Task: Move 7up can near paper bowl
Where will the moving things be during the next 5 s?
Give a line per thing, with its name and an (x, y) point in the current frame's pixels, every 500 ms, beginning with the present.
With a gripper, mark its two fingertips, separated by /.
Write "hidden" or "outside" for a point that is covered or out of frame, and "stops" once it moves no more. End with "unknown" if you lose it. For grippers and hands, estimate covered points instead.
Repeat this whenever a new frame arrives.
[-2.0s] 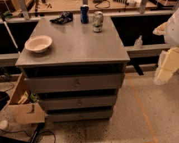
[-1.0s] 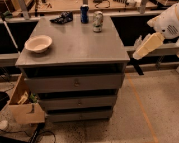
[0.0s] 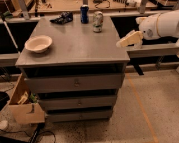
robot gripper with yellow fingers: (117, 45)/(136, 20) (114, 43)/(134, 18) (109, 37)/(128, 16) (101, 36)/(117, 19) (99, 31)/(115, 16) (98, 21)/(117, 8) (94, 16)/(115, 5) (91, 16)/(111, 7) (88, 17)/(108, 9) (87, 18)/(104, 11) (88, 17)/(98, 12)

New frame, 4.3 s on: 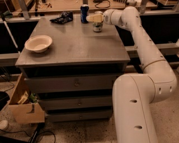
white and green 7up can: (98, 22) (97, 22) (96, 22) (96, 22) (96, 18) (95, 13) (94, 7) (91, 7) (82, 18) (73, 29) (68, 35)
robot gripper with yellow fingers: (87, 19)/(106, 11) (88, 17)/(100, 12) (89, 16)/(93, 13) (89, 16)/(92, 13) (89, 12)/(92, 10) (89, 7)/(91, 4) outside outside outside (62, 26)/(66, 22) (60, 29)/(64, 24)

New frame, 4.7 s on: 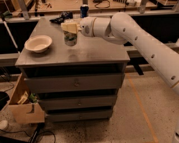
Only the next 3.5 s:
white and green 7up can: (70, 33) (67, 36) (64, 39) (61, 42) (60, 44) (59, 44) (57, 44) (56, 45)
robot gripper with yellow fingers: (62, 26)/(66, 22) (58, 30)/(63, 25) (55, 34)/(60, 28) (52, 38)/(57, 31) (50, 39)/(56, 32) (50, 40)/(55, 32) (48, 41)/(55, 32) (47, 42)/(54, 32)

